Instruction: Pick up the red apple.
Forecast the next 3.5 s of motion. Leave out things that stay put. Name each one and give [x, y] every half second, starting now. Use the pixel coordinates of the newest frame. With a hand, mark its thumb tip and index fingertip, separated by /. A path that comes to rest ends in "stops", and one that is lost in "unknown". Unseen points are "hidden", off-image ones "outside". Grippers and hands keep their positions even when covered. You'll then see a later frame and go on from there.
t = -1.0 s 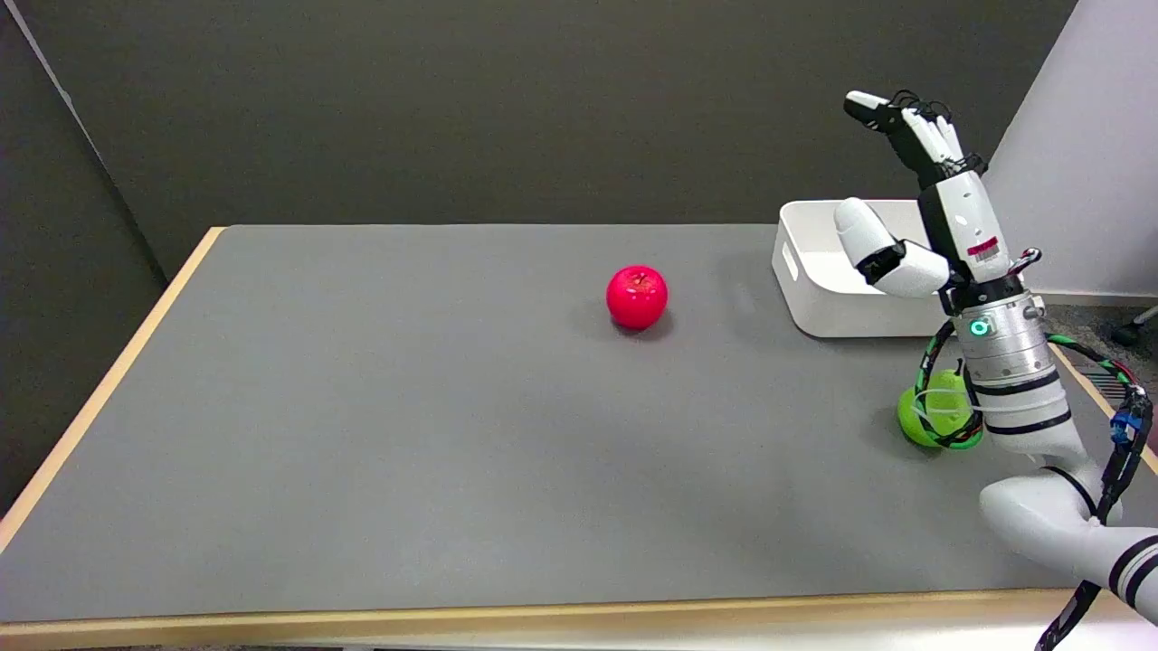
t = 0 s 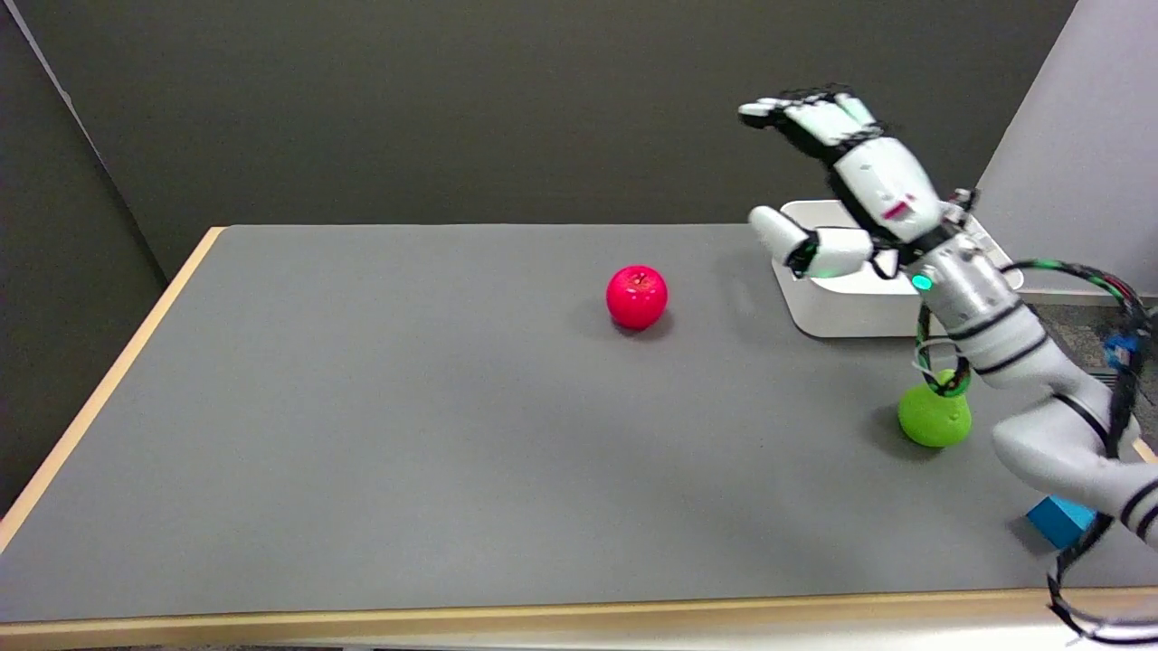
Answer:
red apple: [637, 297] [637, 297] [637, 297] [637, 297] [637, 297] [642, 315] [650, 315] [657, 257]
white five-fingered robot hand: [756, 215]/[742, 116] [663, 253]/[645, 160] [619, 287]/[602, 208] [616, 313]/[602, 245] [613, 327]/[601, 264] [613, 333]/[613, 295] [619, 345]/[621, 293] [619, 291]/[626, 228]

